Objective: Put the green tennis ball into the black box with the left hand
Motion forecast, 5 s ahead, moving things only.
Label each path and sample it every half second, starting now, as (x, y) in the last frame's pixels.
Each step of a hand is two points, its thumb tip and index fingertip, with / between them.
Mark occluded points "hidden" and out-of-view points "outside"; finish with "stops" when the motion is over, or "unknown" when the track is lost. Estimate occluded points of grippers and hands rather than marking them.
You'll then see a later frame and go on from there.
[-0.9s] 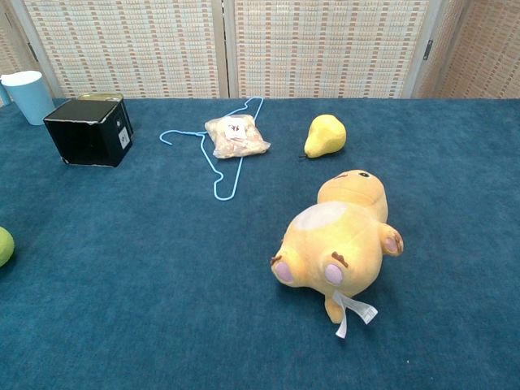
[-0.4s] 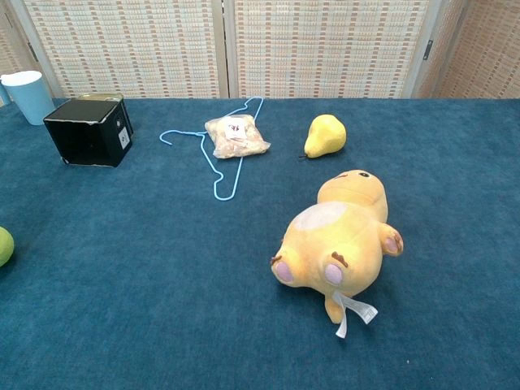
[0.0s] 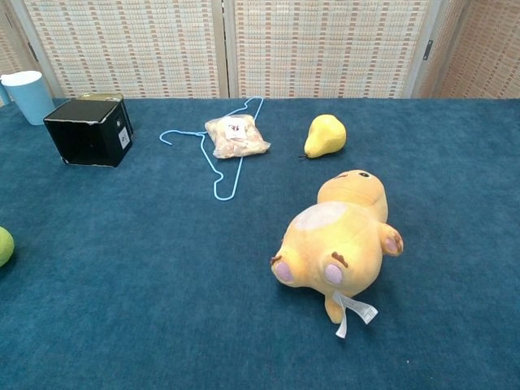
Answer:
green tennis ball: (0, 248) (0, 248) (0, 248) (0, 248) (0, 248) (0, 248) (0, 248) (1, 239) (35, 208) (53, 180) (61, 169)
left robot hand: outside outside outside outside outside outside outside (11, 280)/(0, 286) (55, 253)/(34, 256) (71, 215)/(50, 217) (74, 198)/(56, 198)

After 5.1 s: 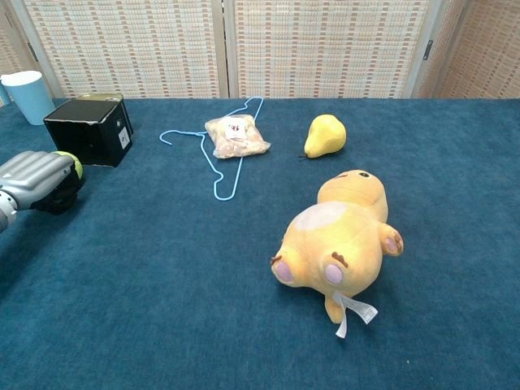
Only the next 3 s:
green tennis ball: (63, 168) (75, 155) (92, 139) stops
left robot hand: (74, 196)/(57, 195) (87, 188)/(72, 181) (96, 165)/(104, 136) (94, 168)/(111, 143) (60, 183)/(86, 156) (21, 193)/(53, 165) outside

